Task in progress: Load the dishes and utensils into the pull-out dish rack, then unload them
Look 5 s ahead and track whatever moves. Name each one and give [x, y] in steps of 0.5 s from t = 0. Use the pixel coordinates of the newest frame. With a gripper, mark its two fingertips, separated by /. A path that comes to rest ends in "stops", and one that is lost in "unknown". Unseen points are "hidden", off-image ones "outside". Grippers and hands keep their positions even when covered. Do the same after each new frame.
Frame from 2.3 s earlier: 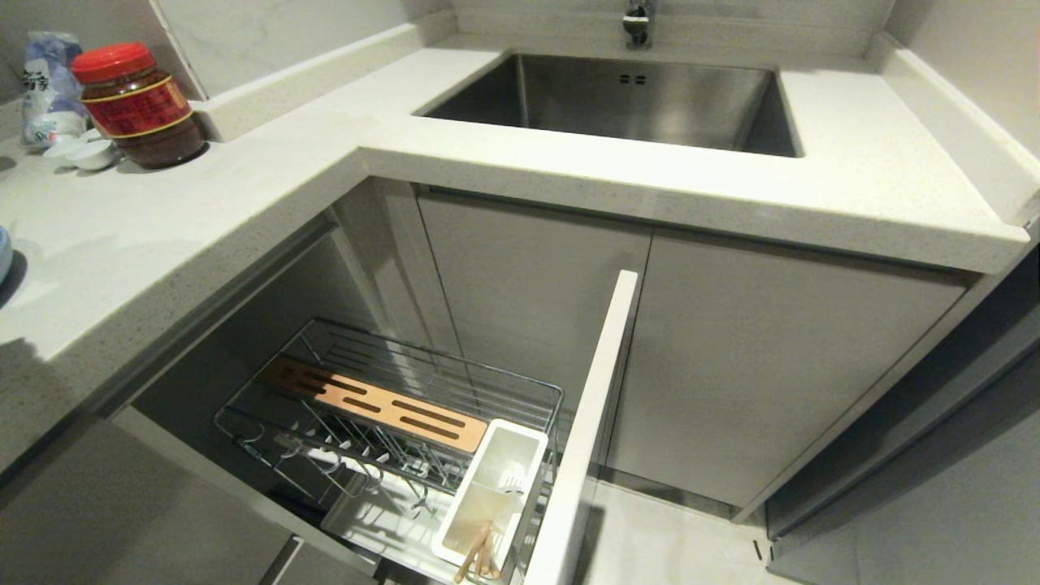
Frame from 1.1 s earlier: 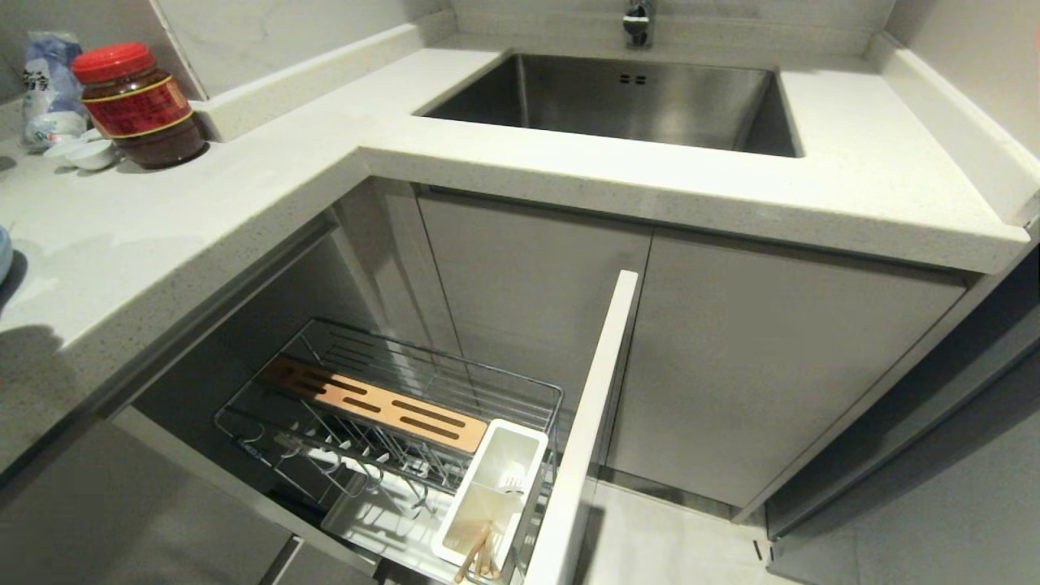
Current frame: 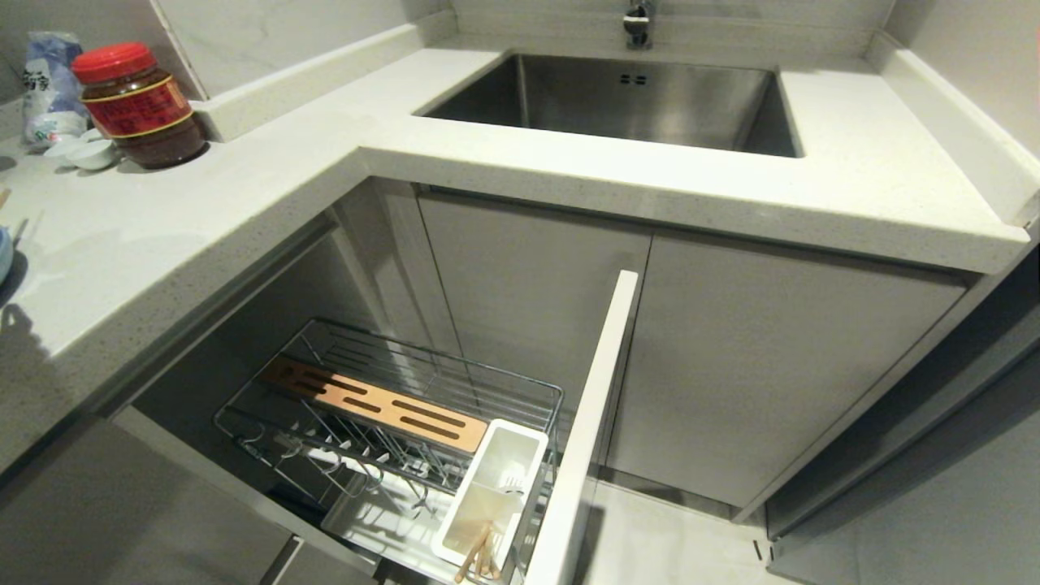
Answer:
pull-out dish rack drawer: [436, 458] [436, 458] [436, 458] [436, 458] [436, 458] [436, 458] [436, 458] [436, 458] [429, 455] [403, 444] [350, 424]
robot's left gripper: outside outside outside [107, 123]/[109, 122] [447, 320]/[449, 320] [558, 439]/[560, 439] [564, 429]/[566, 429] [601, 499]/[603, 499] [598, 532]/[601, 532] [534, 464]/[536, 464] [429, 396]/[431, 396]

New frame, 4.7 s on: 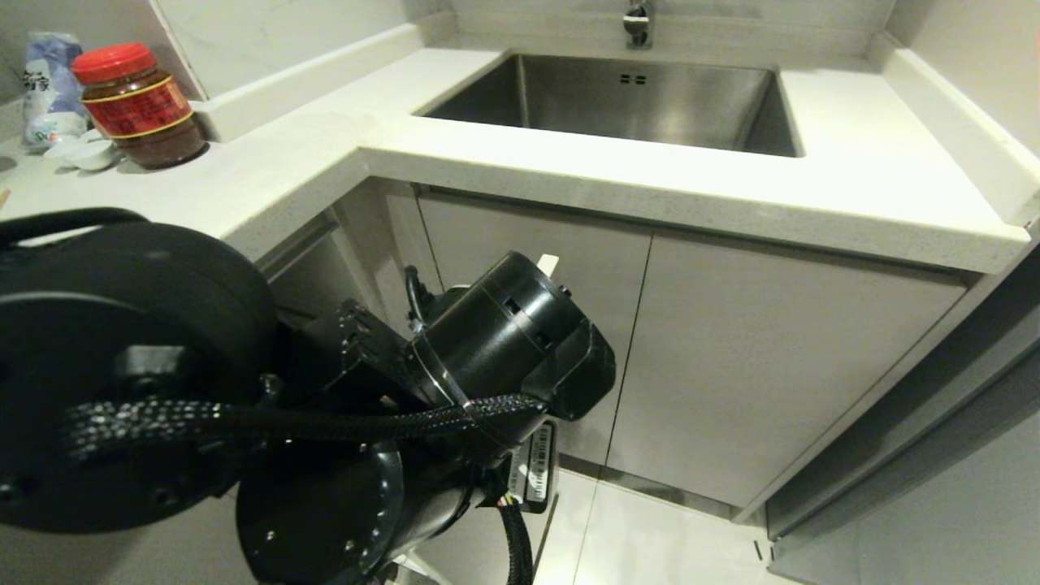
pull-out dish rack drawer: [392, 440] [329, 416] [304, 402] [283, 390] stops
robot's left gripper: [496, 443]/[498, 443] [408, 386]/[410, 386] [331, 367]/[333, 367] [272, 351]/[274, 352] [287, 357]/[289, 357] [303, 326]/[305, 327] [76, 201]/[78, 201] outside outside outside outside

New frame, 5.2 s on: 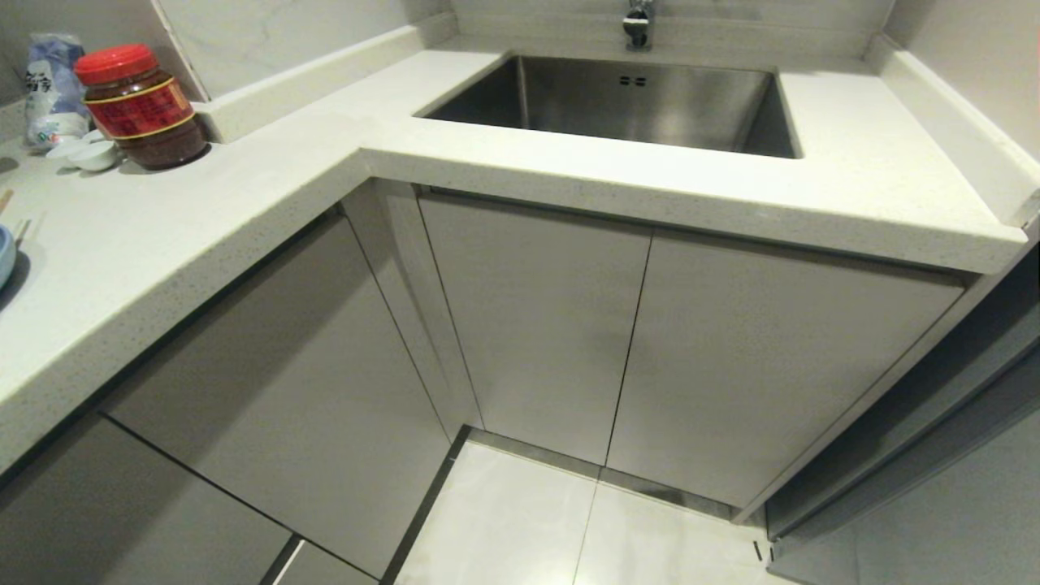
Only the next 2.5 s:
pull-out dish rack drawer: [283, 390] [302, 401] [328, 420] [344, 440] [354, 454] [358, 460]

